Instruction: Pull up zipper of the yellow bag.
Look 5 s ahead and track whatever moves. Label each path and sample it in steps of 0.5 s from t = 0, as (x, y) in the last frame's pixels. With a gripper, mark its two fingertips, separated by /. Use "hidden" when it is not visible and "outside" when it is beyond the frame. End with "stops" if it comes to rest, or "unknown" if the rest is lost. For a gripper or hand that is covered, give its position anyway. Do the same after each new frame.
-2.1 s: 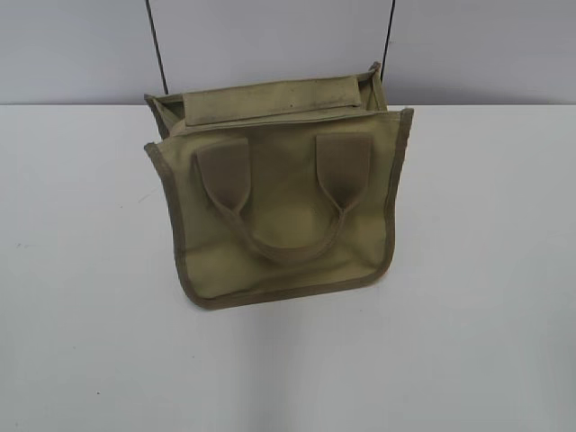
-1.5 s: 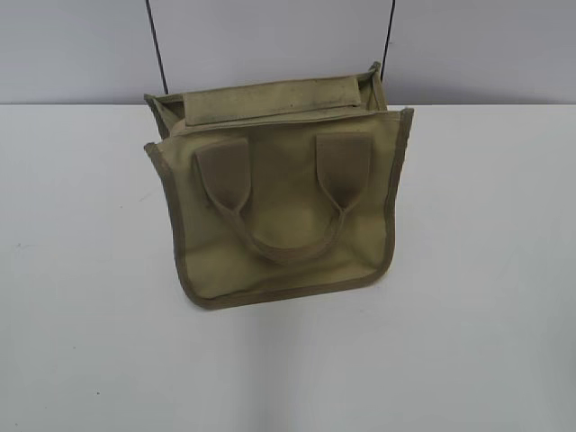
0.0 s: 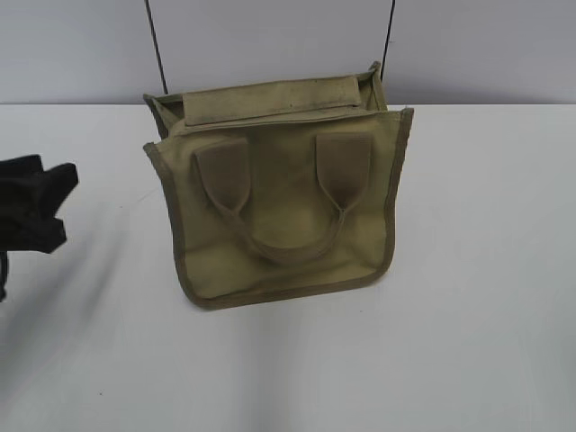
robot's left gripper: (38, 162)/(67, 170) (157, 202)/(175, 214) (188, 200)/(204, 210) (199, 201)/(201, 202) (166, 168)/(166, 168) (138, 152)/(139, 152) (129, 152)/(129, 153) (125, 151)/(125, 151) (124, 155)/(124, 156) (123, 155)/(124, 155) (113, 144)/(114, 144)
robot's right gripper: outside outside outside outside outside outside outside outside (468, 42)/(517, 47) (149, 79)/(203, 69) (118, 138)/(161, 125)

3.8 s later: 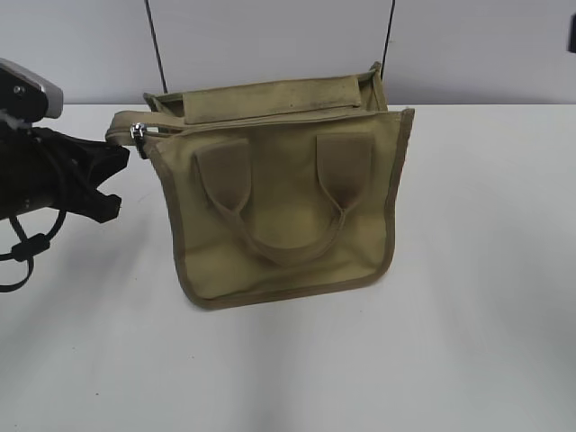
robot's left gripper: (124, 155)/(124, 155) (125, 156)/(126, 156) (113, 146)/(114, 146) (113, 142)/(114, 143) (113, 142)/(114, 142) (114, 142)/(115, 142) (123, 138)/(123, 139) (111, 139)/(111, 139) (110, 139)/(110, 140) (114, 138)/(115, 138) (91, 158)/(92, 158)
robot's right gripper: outside (260, 68)/(317, 61) (100, 105)/(146, 94) (125, 156)/(164, 142) (118, 199)/(155, 187) (117, 187)/(158, 176) (130, 162)/(173, 159) (150, 156)/(168, 156) (154, 150)/(161, 149) (164, 156)/(172, 157) (263, 150)/(263, 150)

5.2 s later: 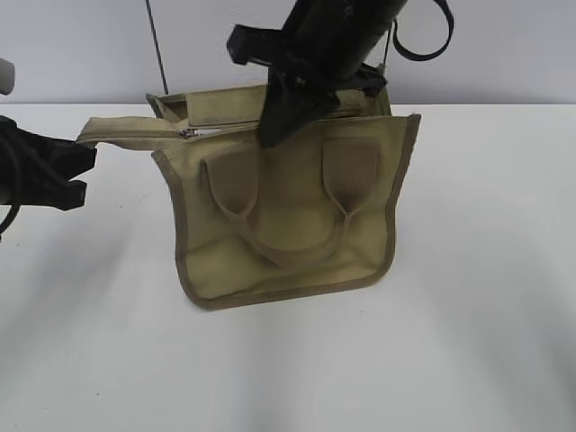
robot's left gripper: (92, 156)/(93, 156) (100, 142)/(101, 142) (101, 140)/(102, 140) (101, 140)/(102, 140) (106, 127)/(106, 128) (106, 127)/(106, 127) (104, 131)/(104, 132) (91, 157)/(91, 157) (93, 153)/(93, 153) (97, 142)/(97, 142) (95, 129)/(95, 129)
robot's right gripper: (265, 144)/(265, 144) (191, 89)/(225, 90) (194, 131)/(203, 111) (189, 149)/(193, 126) (193, 172)/(196, 150) (198, 169)/(198, 169) (221, 134)/(221, 134) (261, 107)/(261, 107) (213, 110)/(229, 95) (157, 142)/(188, 139) (155, 164)/(188, 167)

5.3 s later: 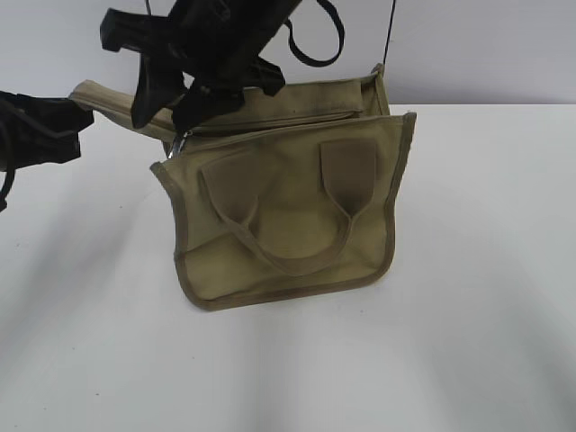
yellow canvas bag with zipper: (279, 186) (279, 186) (276, 187) (274, 186) (274, 185) (273, 183) stops
robot's left gripper: (87, 112)/(88, 112) (89, 100)/(90, 100) (90, 96)/(91, 96) (91, 96)/(91, 96) (90, 96)/(90, 96) (89, 97)/(90, 97) (89, 99)/(89, 99) (89, 100)/(89, 100) (87, 117)/(87, 117) (78, 116)/(79, 116) (75, 119)/(75, 119)
robot's right gripper: (136, 128)/(171, 133) (172, 141)/(206, 143) (151, 154)/(197, 155) (163, 157)/(208, 150) (157, 151)/(202, 143) (159, 128)/(172, 126) (154, 128)/(154, 128) (152, 131)/(152, 131) (178, 107)/(178, 107) (171, 92)/(171, 92) (182, 91)/(183, 91)

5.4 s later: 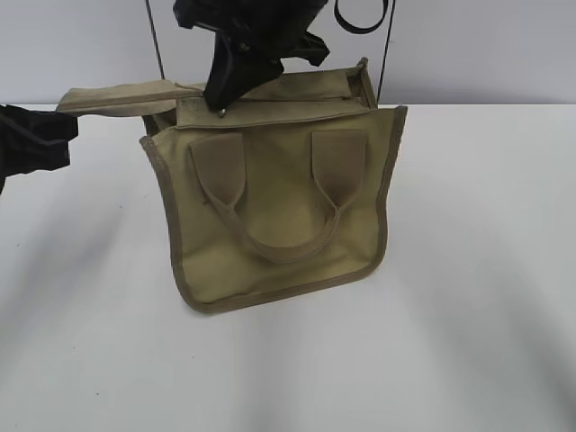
robot's left gripper: (72, 124)/(73, 125) (70, 126)/(71, 126) (70, 126)/(71, 126) (70, 127)/(71, 127) (47, 160)/(85, 165) (45, 258)/(81, 264) outside outside outside outside outside
robot's right gripper: (215, 101)/(215, 101) (254, 105)/(254, 105) (330, 115)/(330, 115) (352, 109)/(352, 109) (339, 91)/(380, 84) (391, 28)/(441, 13) outside outside outside outside outside

